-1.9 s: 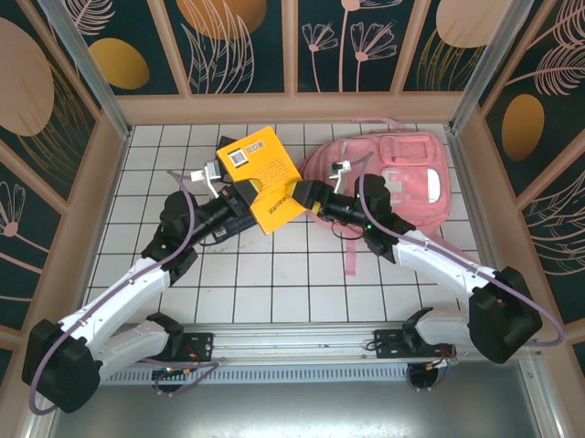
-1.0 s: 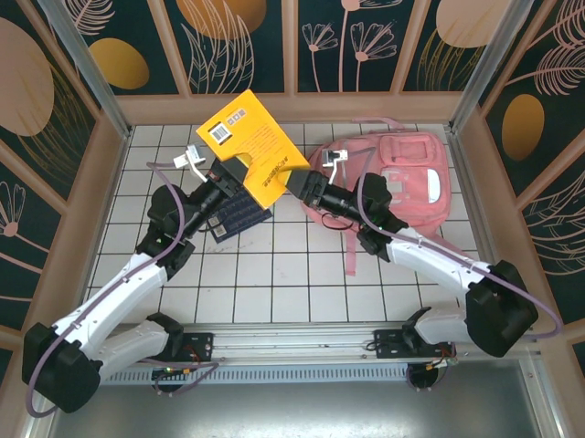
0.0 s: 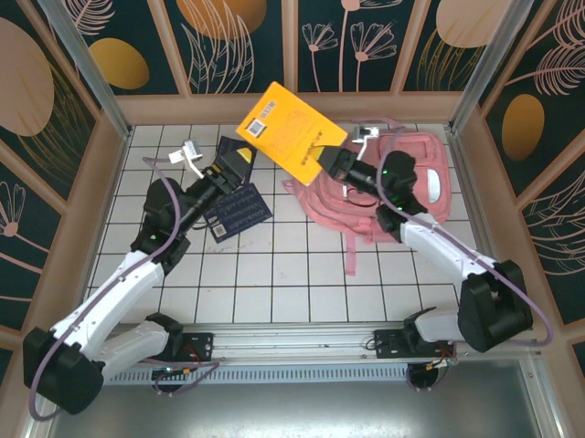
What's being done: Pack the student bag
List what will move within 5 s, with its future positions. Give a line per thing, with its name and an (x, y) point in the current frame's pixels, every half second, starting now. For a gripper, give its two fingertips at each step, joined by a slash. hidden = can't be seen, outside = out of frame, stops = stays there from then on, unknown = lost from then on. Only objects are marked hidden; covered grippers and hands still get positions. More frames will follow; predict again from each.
yellow book: (292, 133) (302, 156) (304, 170) (300, 178) (297, 188) (295, 195) (285, 193) (259, 186) (248, 189) stops
robot's left gripper: (238, 158)/(248, 151) (238, 174)/(250, 166) (251, 180)/(256, 177) (257, 179)/(256, 179) (257, 183)/(255, 184) (265, 191)/(264, 192) (265, 192)/(265, 193) (237, 186)/(240, 184) (228, 188)/(231, 187) stops
robot's right gripper: (311, 151)/(312, 152) (330, 169)/(331, 169) (334, 180)/(334, 180) (330, 188)/(331, 187) (326, 197)/(326, 196) (326, 202)/(327, 202) (333, 187)/(343, 185) (345, 162)/(361, 167) (341, 170)/(347, 173) (337, 175)/(338, 175) (345, 154)/(345, 154)

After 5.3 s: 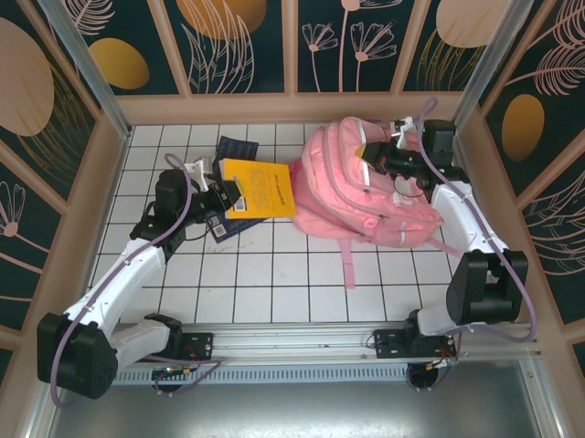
yellow book: (259, 189) (287, 186) (321, 193) hidden hidden hidden hidden hidden hidden hidden hidden
pink backpack: (367, 185) (356, 190) (356, 190) (355, 190) (354, 191) (352, 191) (346, 192) (345, 190) (350, 189) (354, 195) (362, 200)
robot's left gripper: (237, 188)/(240, 187) (269, 186)/(271, 184) (303, 191)/(304, 189) (346, 192)/(347, 190) (353, 206)/(365, 197) (320, 198)/(336, 187) (292, 196)/(310, 185) (267, 189)/(288, 180) (241, 185)/(266, 175) (205, 199)/(227, 178) (214, 182)/(235, 162)
robot's right gripper: (357, 153)/(357, 153) (356, 150)/(356, 150) (353, 150)/(353, 150) (350, 150)/(351, 150) (350, 150)/(350, 150) (351, 150)/(351, 150) (351, 156)/(351, 156) (357, 149)/(357, 149) (363, 148)/(363, 148) (356, 156)/(365, 157) (299, 166)/(311, 165)

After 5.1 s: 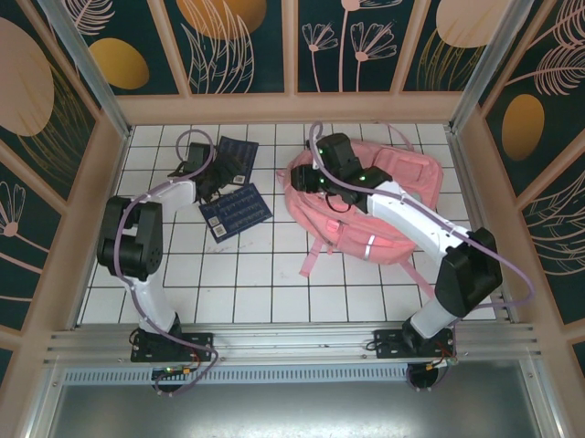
dark blue book: (236, 213) (242, 219) (250, 227) (251, 230) (251, 233) (251, 236) (252, 234) (252, 232) (258, 203) (264, 169) (262, 156)
robot's left gripper: (214, 187)/(234, 168) (221, 206)/(236, 185) (232, 230)/(243, 209) (241, 242)/(254, 223) (228, 224)/(248, 208) (227, 241)/(247, 226) (230, 244)/(249, 229) (234, 243)/(251, 229) (232, 238)/(251, 220) (241, 203)/(246, 182) (239, 180)/(236, 164)
robot's right gripper: (295, 176)/(306, 175) (287, 197)/(298, 196) (274, 224)/(285, 225) (269, 226)/(280, 227) (269, 226)/(281, 227) (267, 226)/(278, 228) (261, 228)/(271, 230) (257, 231)/(261, 233) (265, 211)/(267, 212) (267, 168)/(267, 169) (263, 159)/(263, 161)

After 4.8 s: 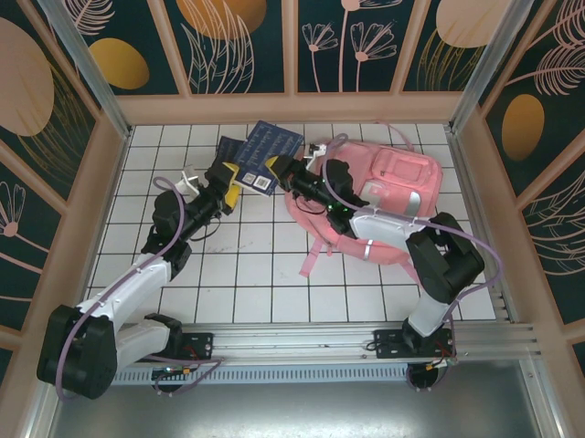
dark blue book: (266, 158) (256, 152) (257, 154) (257, 156) (257, 158) (253, 161) (249, 168) (244, 175) (242, 179) (244, 178) (247, 177)
robot's left gripper: (238, 186)/(237, 168) (238, 178)/(235, 164) (239, 173)/(238, 165) (241, 173)/(240, 168) (245, 170)/(245, 169) (240, 172)/(240, 170) (225, 164)/(227, 163) (227, 178)/(229, 177) (231, 180)/(233, 179) stops
robot's right gripper: (268, 162)/(269, 164) (260, 157)/(260, 159) (260, 159)/(261, 160) (261, 163)/(262, 164) (262, 163)/(262, 164) (261, 165)/(265, 174) (314, 152)/(321, 159) (330, 162)/(337, 168) (325, 165)/(328, 168) (323, 165)/(325, 167) (322, 163)/(322, 163)

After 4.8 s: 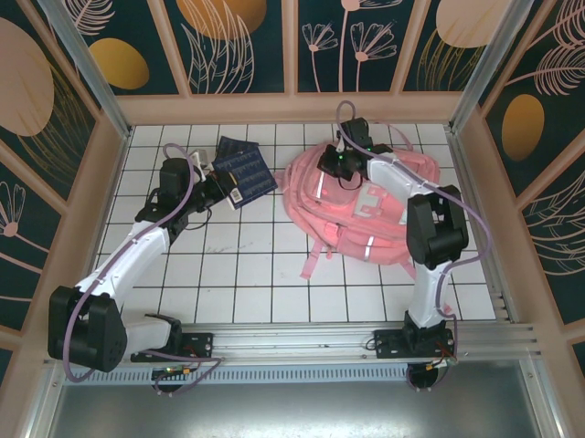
dark blue book: (244, 178) (251, 177) (266, 192) (287, 209) (324, 214) (356, 224) (357, 227) (352, 226) (346, 224) hidden hidden
pink backpack: (360, 201) (350, 205) (346, 205) (346, 203) (346, 203) (346, 200) (346, 200) (340, 202) (334, 205) (349, 208) (368, 212)
robot's left gripper: (231, 180)/(233, 179) (235, 180)/(237, 179) (252, 191)/(253, 190) (269, 210)/(270, 209) (311, 212)/(312, 211) (346, 216)/(352, 210) (336, 215)/(351, 204) (311, 196)/(328, 186) (269, 193)/(293, 185) (239, 195)/(264, 185) (229, 192)/(254, 179)
robot's right gripper: (320, 166)/(321, 167) (338, 164)/(338, 164) (344, 170)/(344, 170) (345, 163)/(345, 163) (344, 160)/(344, 160) (344, 157)/(344, 157) (344, 157)/(344, 157) (347, 157)/(348, 157) (347, 163)/(348, 163) (338, 168)/(338, 168) (353, 172)/(356, 173)

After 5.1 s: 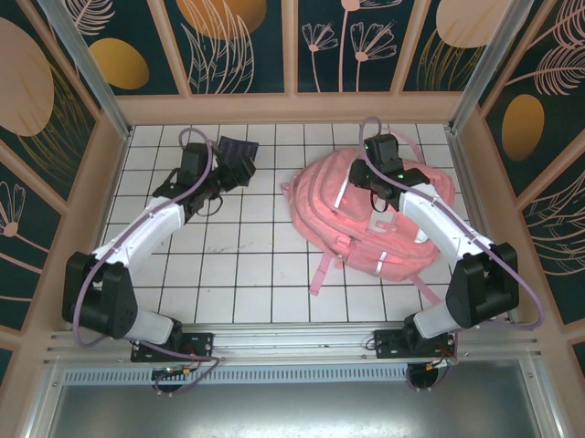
dark blue book: (233, 162) (233, 162) (233, 162) (234, 177) (238, 205) (240, 217) (240, 217) (244, 218) stops
robot's left gripper: (225, 182)/(249, 167) (238, 163)/(260, 147) (237, 175)/(259, 159) (238, 188)/(257, 169) (242, 228)/(260, 208) (220, 204)/(238, 183) (211, 220)/(231, 200) (217, 233)/(235, 214) (222, 238)/(242, 221) (221, 227)/(242, 210) (226, 229)/(245, 213)
robot's right gripper: (357, 171)/(367, 174) (354, 160)/(374, 163) (350, 166)/(369, 168) (336, 170)/(354, 171) (301, 169)/(316, 170) (275, 194)/(287, 196) (260, 215)/(271, 217) (255, 215)/(266, 217) (260, 214)/(272, 215) (262, 213)/(274, 214) (257, 213)/(268, 215)

